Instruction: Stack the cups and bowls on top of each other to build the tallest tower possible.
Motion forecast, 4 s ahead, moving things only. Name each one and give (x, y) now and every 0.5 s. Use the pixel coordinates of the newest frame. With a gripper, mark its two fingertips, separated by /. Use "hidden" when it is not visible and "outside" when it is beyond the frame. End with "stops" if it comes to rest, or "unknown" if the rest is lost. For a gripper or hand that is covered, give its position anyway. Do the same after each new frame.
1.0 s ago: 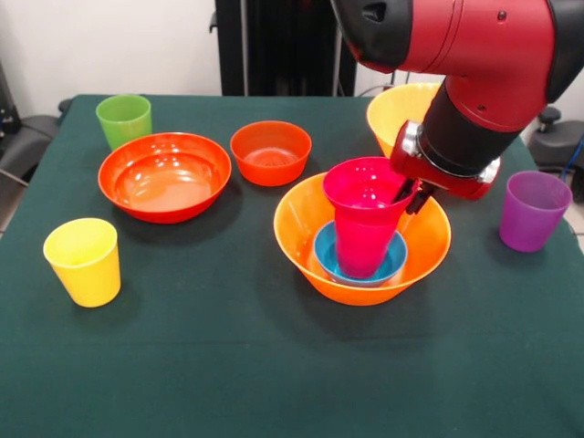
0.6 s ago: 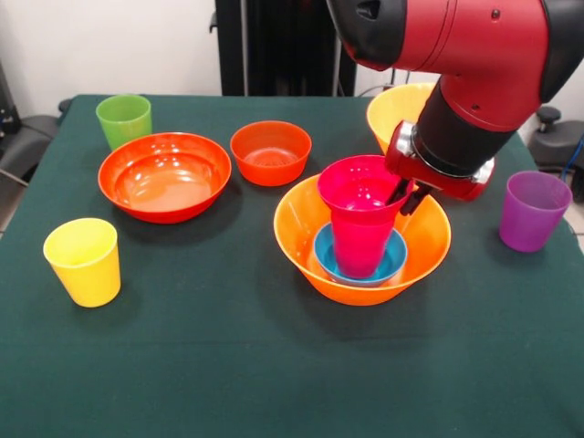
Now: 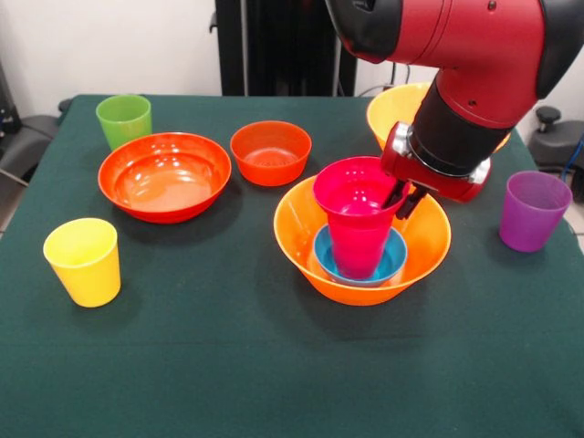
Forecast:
pink bowl: (361, 193) (355, 200) (357, 202) (364, 207) stops
gripper: (394, 218)/(394, 218) (390, 224)/(390, 224) (390, 226)/(390, 226) (407, 240)/(374, 226) (406, 245)/(373, 232) (405, 242)/(372, 229) (404, 209)/(372, 196) (414, 198)/(379, 186) (433, 187)/(397, 175)

